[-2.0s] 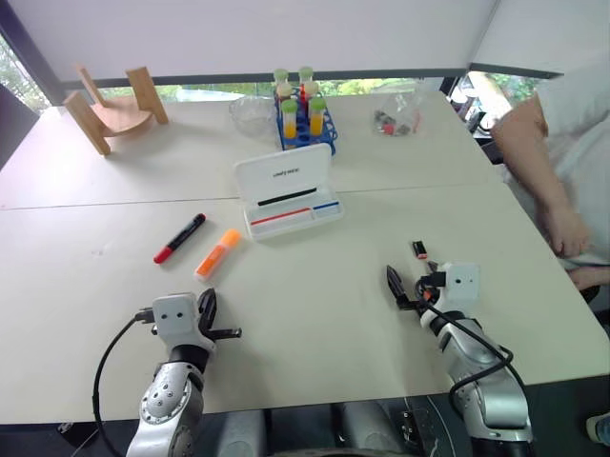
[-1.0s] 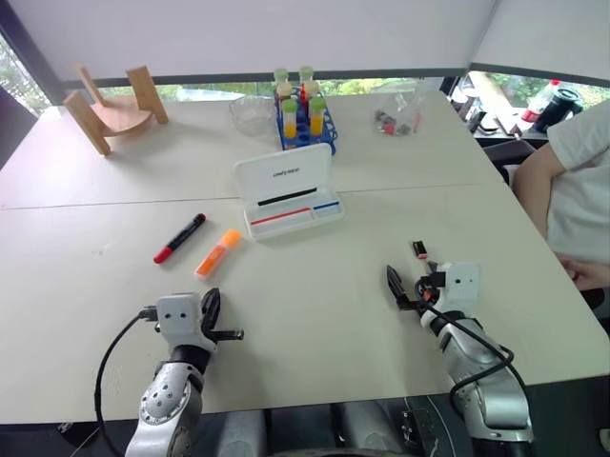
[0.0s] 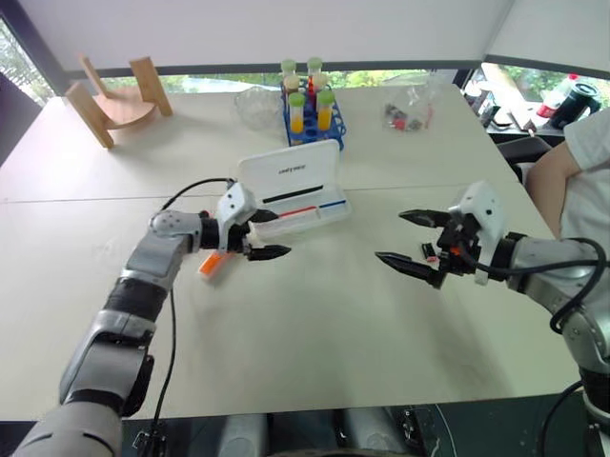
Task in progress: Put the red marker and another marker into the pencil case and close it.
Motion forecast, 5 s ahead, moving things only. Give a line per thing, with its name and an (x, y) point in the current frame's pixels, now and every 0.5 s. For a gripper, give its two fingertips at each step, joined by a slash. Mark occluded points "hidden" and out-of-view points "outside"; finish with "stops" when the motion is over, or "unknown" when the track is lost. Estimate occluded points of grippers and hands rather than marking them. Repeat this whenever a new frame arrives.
white plastic pencil case: (294, 189) (295, 192) (320, 248) stops
black marker with red cap: (184, 236) hidden (185, 234) (185, 234) (185, 234) (198, 221) (221, 199) (270, 222) (306, 248) (314, 259) (317, 260)
orange highlighter: (221, 252) (223, 251) (223, 251) hidden (224, 249) (224, 249) (224, 249) (224, 249) (224, 249) (224, 249) (234, 246)
left gripper: (279, 216)/(292, 249) (292, 230)/(299, 248) (298, 286)/(301, 292) (281, 252)/(293, 285) (205, 228)/(233, 251) (187, 216)/(211, 228) (211, 201)/(219, 211) (263, 214)/(263, 235) (306, 227)/(301, 264) (225, 223)/(238, 254) (228, 234)/(248, 253)
right gripper: (375, 253)/(398, 214) (376, 244)/(401, 206) (377, 231)/(404, 193) (375, 232)/(401, 193) (370, 228)/(395, 188) (374, 226)/(400, 187) (386, 227)/(413, 190) (400, 255)/(425, 217) (410, 277)/(434, 237) (393, 275)/(407, 226) (384, 268)/(394, 219)

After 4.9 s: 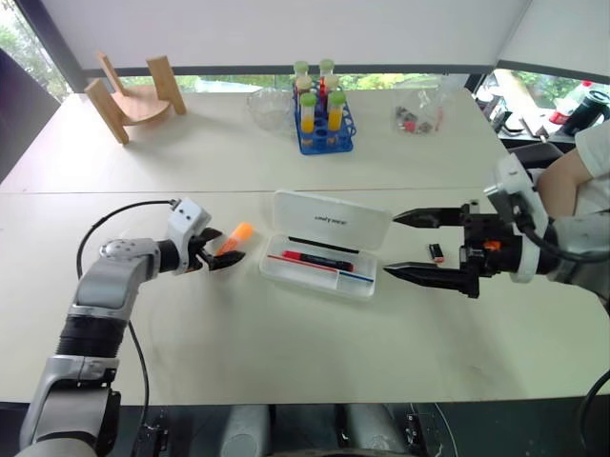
orange highlighter: (231, 247) (250, 243) (300, 268) stops
small black eraser: (436, 252) (436, 252) (430, 249) (430, 250) (431, 251) (418, 254) (355, 274) (342, 281) (341, 285) stops
left gripper: (223, 233)/(246, 253) (248, 237)/(257, 251) (306, 258)/(305, 278) (274, 243)/(281, 271) (243, 228)/(257, 265) (223, 220)/(241, 261) (228, 214)/(245, 256) (223, 216)/(242, 256) (216, 220)/(237, 257) (206, 220)/(218, 239) (256, 179)/(258, 185)
right gripper: (382, 268)/(392, 219) (393, 268)/(402, 218) (399, 271)/(413, 222) (404, 263)/(416, 231) (408, 254)/(419, 239) (402, 253)/(407, 249) (343, 275)/(345, 268) (332, 281)/(336, 260) (333, 285)/(340, 245) (362, 271)/(373, 228) (372, 262)/(389, 220)

